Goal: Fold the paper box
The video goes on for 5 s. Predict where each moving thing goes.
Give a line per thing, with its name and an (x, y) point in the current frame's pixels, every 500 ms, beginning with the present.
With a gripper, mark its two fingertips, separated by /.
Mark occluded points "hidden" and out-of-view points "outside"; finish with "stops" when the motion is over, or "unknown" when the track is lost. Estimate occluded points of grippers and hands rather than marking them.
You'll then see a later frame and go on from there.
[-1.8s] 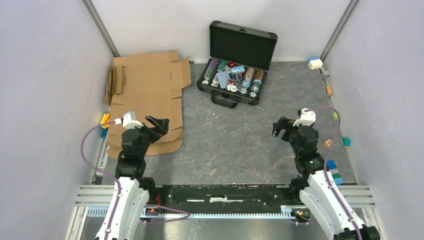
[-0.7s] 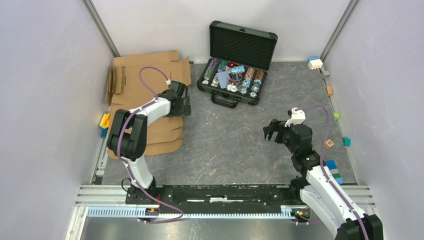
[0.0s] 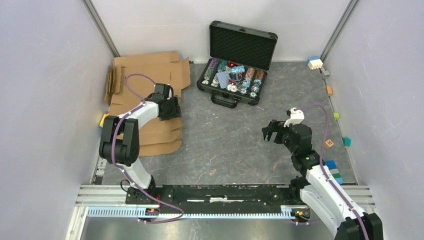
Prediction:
brown cardboard box blank: (147, 101) (146, 101) (146, 101) (146, 102) (146, 102) (146, 102) (151, 104) (176, 109) (217, 121) (218, 128) (218, 129)
robot's left gripper: (169, 118)/(180, 116) (167, 116)/(176, 113) (165, 117)/(180, 112) (167, 118)/(178, 115) (166, 113)/(170, 112) (162, 114)/(164, 113) (169, 109)/(169, 109) (193, 120)/(193, 120) (219, 155)/(219, 155) (209, 146)/(223, 148) (171, 144)/(187, 138)
robot's right gripper: (263, 128)/(279, 128) (261, 128)/(278, 127) (261, 128)/(277, 127) (261, 128)/(277, 127) (261, 128)/(277, 127) (260, 129)/(276, 128) (257, 131)/(272, 130) (249, 135)/(262, 133) (258, 123)/(274, 124) (268, 130)/(285, 134) (263, 106)/(281, 106)

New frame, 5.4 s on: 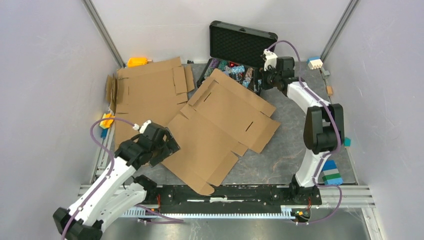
brown cardboard box blank: (218, 129) (218, 129) (217, 129) (219, 127) (228, 124) (230, 121) (231, 117) (230, 114) (229, 118) (228, 121) (225, 123)
robot's left gripper: (163, 159)/(179, 148) (166, 168)/(182, 158) (179, 161)/(192, 154) (180, 155)/(194, 149) (177, 154)/(192, 146) (179, 156)/(191, 149) (189, 143)/(189, 143) (193, 117)/(193, 117) (193, 118)/(193, 118) (182, 121)/(194, 120) (185, 121)/(188, 121)
robot's right gripper: (249, 86)/(262, 82) (241, 87)/(249, 83) (242, 93)/(244, 92) (249, 93)/(249, 93) (270, 95)/(270, 95) (270, 96)/(270, 96) (270, 97)/(270, 97) (269, 107)/(269, 107) (267, 120)/(268, 120) stops

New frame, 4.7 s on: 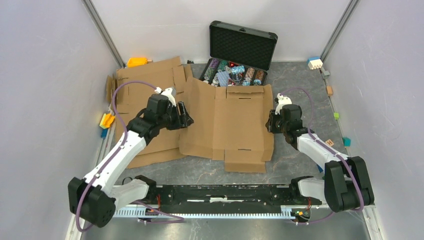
brown cardboard box blank: (227, 121) (224, 125) (223, 126) (224, 125) (225, 121) (226, 111) (229, 102) (232, 109) (235, 113) (237, 113) (238, 109)
robot's left gripper: (183, 123)/(193, 121) (177, 122)/(191, 119) (164, 126)/(180, 120) (167, 125)/(182, 119) (182, 119)/(182, 119) (192, 107)/(192, 107) (195, 106)/(195, 106) (204, 115)/(204, 115) (208, 125)/(208, 125) (208, 133)/(208, 133) (213, 126)/(213, 126)
robot's right gripper: (266, 124)/(270, 124) (268, 120)/(269, 120) (270, 120)/(270, 120) (268, 120)/(269, 120) (269, 119)/(269, 119) (264, 108)/(264, 108) (260, 112)/(271, 110) (263, 120)/(266, 120) (265, 127)/(265, 127) (268, 126)/(268, 126) (266, 116)/(266, 116)

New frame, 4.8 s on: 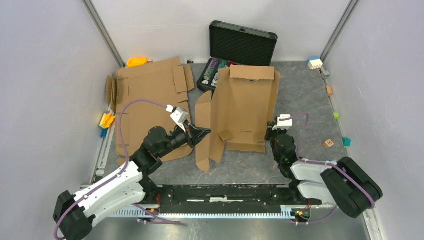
brown cardboard box blank: (238, 112) (238, 101) (241, 107) (240, 108) (237, 109) (234, 109) (232, 108) (229, 107) (228, 106) (225, 106) (223, 105)
robot's left gripper: (211, 129)/(211, 129) (217, 119)/(217, 119) (216, 132)/(216, 132) (215, 136)/(215, 136) stops
robot's right gripper: (268, 121)/(268, 121) (262, 107)/(265, 107) (261, 117)/(267, 117) (251, 125)/(265, 122) (245, 133)/(259, 125) (241, 138)/(254, 129) (239, 140)/(251, 131) (237, 134)/(250, 125) (236, 135)/(247, 125) (235, 134)/(247, 124) (235, 128)/(245, 118)

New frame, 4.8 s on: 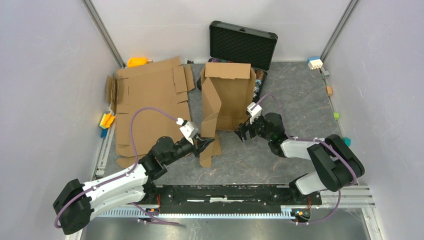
brown cardboard box blank: (224, 105) (221, 104) (218, 104) (217, 103) (215, 101) (215, 102) (217, 104) (217, 104) (217, 105) (216, 105) (212, 104)
robot's right gripper: (235, 130)/(246, 119) (235, 123)/(242, 117) (235, 120)/(242, 116) (233, 112)/(240, 109) (232, 110)/(237, 108) (232, 108)/(236, 107) (240, 124)/(245, 122) (234, 124)/(248, 119) (231, 116)/(245, 112) (228, 114)/(238, 108) (224, 111)/(233, 106)

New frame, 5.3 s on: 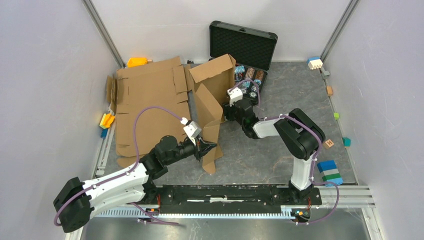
brown cardboard box blank: (211, 103) (210, 104) (212, 109) (212, 111) (211, 114) (208, 117) (205, 120) (205, 122) (202, 123) stops
robot's left gripper: (217, 144)/(217, 144) (216, 144)/(216, 144) (215, 146)/(215, 146) (211, 148)/(211, 148) (197, 147)/(206, 154) (176, 133)/(190, 138) (168, 110)/(188, 112) (187, 107)/(203, 112) (189, 112)/(189, 112) stops
robot's right gripper: (224, 110)/(233, 106) (225, 112)/(233, 109) (227, 117)/(238, 114) (228, 121)/(238, 118) (228, 122)/(237, 118) (228, 122)/(237, 118) (228, 122)/(237, 118) (228, 122)/(238, 119) (228, 124)/(239, 120) (225, 126)/(240, 120) (222, 127)/(236, 121)

